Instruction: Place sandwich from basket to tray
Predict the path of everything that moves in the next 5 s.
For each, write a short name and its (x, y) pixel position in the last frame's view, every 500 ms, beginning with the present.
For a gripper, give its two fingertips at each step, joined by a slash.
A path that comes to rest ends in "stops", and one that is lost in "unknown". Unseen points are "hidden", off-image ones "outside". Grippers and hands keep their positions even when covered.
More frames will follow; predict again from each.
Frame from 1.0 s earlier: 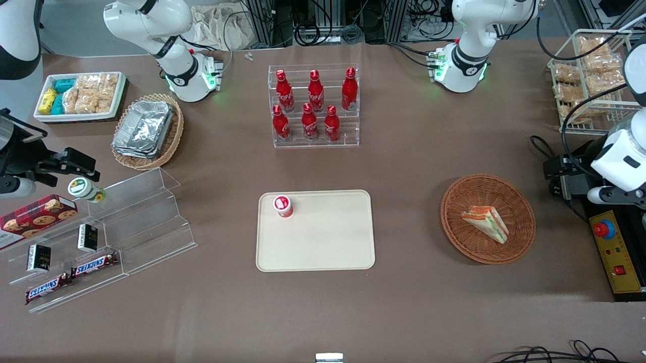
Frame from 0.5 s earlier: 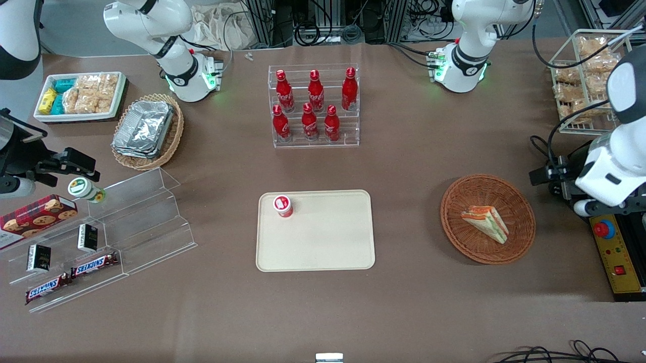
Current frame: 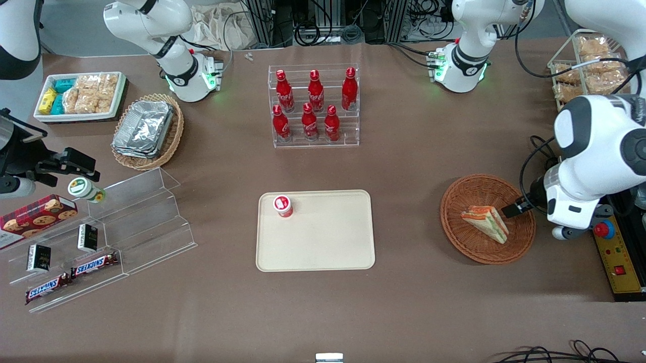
triangular sandwich: (487, 223) (487, 223) (487, 223) (487, 223) (486, 223) (491, 221) (508, 216) hidden hidden hidden (351, 229)
gripper: (506, 214)/(533, 198) (496, 224)/(514, 202) (488, 229)/(503, 207) (484, 231)/(497, 208) (481, 229)/(486, 217) (491, 225)/(494, 219) (505, 217)/(510, 211) (435, 206)/(441, 204) (370, 224)/(376, 223) (352, 224)/(358, 224) (345, 221)/(358, 220)

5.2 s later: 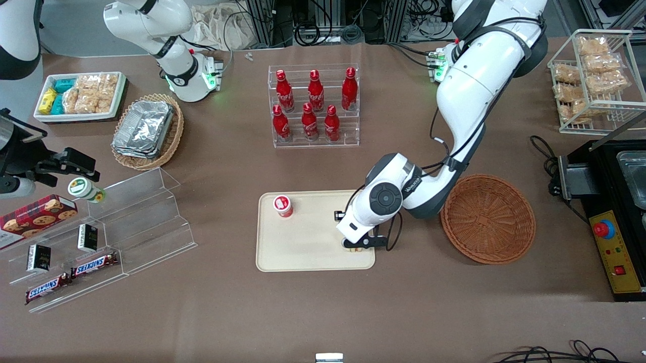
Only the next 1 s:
gripper: (342, 221)/(361, 220) (347, 215)/(376, 213) (388, 210)/(421, 204)

